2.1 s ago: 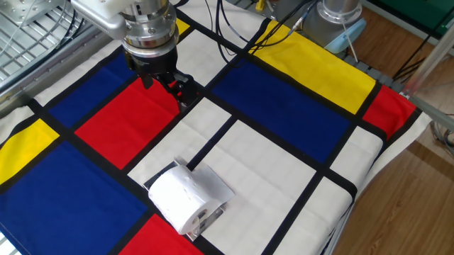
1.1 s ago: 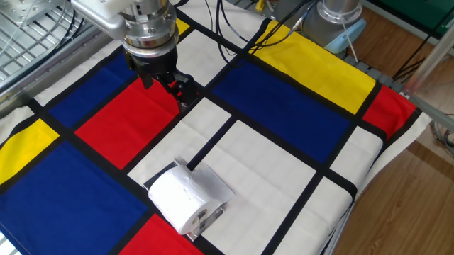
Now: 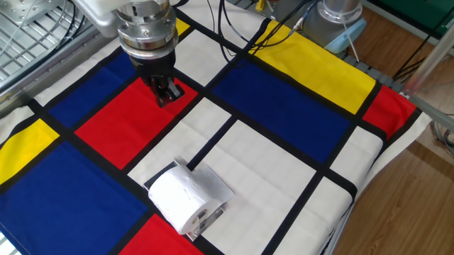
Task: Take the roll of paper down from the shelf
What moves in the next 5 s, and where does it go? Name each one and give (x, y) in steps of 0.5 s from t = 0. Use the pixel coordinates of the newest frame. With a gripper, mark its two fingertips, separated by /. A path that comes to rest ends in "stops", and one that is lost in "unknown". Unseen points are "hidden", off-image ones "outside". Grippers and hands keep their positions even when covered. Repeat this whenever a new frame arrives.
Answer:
black two-finger gripper: (159, 96)/(162, 107) (160, 96)/(165, 107) (161, 96)/(167, 108) (161, 97)/(166, 109) (159, 98)/(165, 110) (158, 98)/(163, 110) (157, 98)/(162, 110) (156, 97)/(162, 110) (163, 102)/(171, 115) (166, 103)/(174, 116) (162, 99)/(170, 112)

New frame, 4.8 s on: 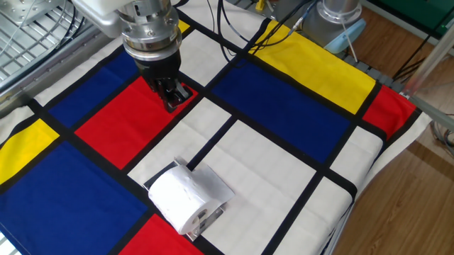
black two-finger gripper: (163, 100)/(171, 113) (161, 98)/(170, 111) (160, 98)/(169, 111) (160, 109)/(169, 119) (155, 124)/(169, 134) (155, 130)/(172, 139) (150, 133)/(176, 142) (141, 138)/(172, 144) (137, 141)/(170, 144) (136, 145)/(172, 144) (136, 152)/(175, 147)

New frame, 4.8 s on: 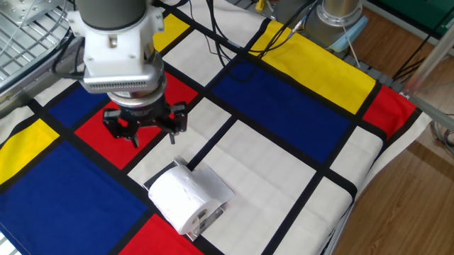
black two-finger gripper: (136, 147)/(173, 144) (137, 159)/(177, 152) (137, 172)/(181, 160) (139, 180)/(184, 166) (144, 188)/(188, 171) (150, 192)/(193, 174) (152, 193)/(196, 173) (152, 195)/(196, 174) stops

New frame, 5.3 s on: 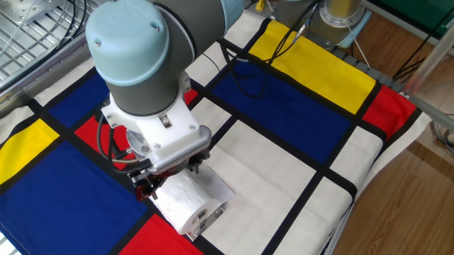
black two-finger gripper: (156, 199)/(197, 174) (157, 205)/(198, 178) (159, 203)/(199, 177) (160, 204)/(201, 178) (163, 210)/(203, 183) (164, 211)/(204, 184) (165, 211)/(205, 184) (165, 211)/(205, 184) (162, 210)/(201, 183) (163, 210)/(202, 183) (165, 212)/(204, 185)

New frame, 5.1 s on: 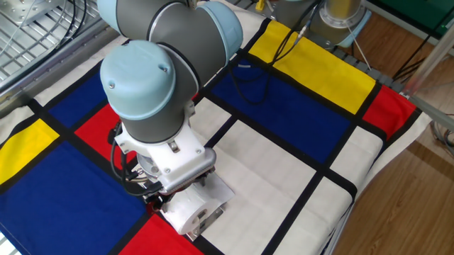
white paper roll: (183, 200) (183, 200) (184, 201) (184, 202) (184, 202) (185, 202) (185, 203) (184, 202) (182, 201) (178, 194) (173, 183)
black two-finger gripper: (165, 212)/(204, 186) (165, 213)/(204, 186) (169, 213)/(201, 190) (173, 210)/(199, 193) (173, 210)/(200, 192) (174, 211)/(200, 193) (175, 211)/(201, 193) (174, 211)/(200, 193) (172, 209)/(198, 191) (167, 202)/(194, 184) (161, 191)/(188, 174)

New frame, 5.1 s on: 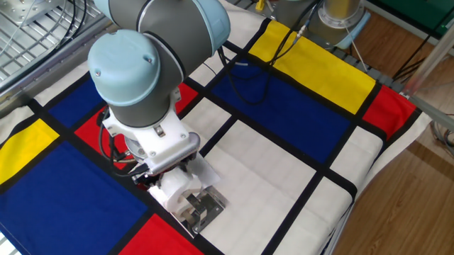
white paper roll: (172, 181) (177, 186) (174, 182) (169, 176) (163, 169) (160, 164) (157, 162) (151, 154) (146, 150) (143, 147) (140, 145)
black two-finger gripper: (160, 188)/(187, 171) (165, 193)/(192, 176) (162, 188)/(188, 171) (157, 181)/(183, 165) (152, 174)/(178, 158) (150, 169)/(175, 153) (147, 166)/(173, 151) (139, 159)/(165, 143) (133, 154)/(159, 138) (129, 152)/(156, 136) (125, 150)/(152, 134)

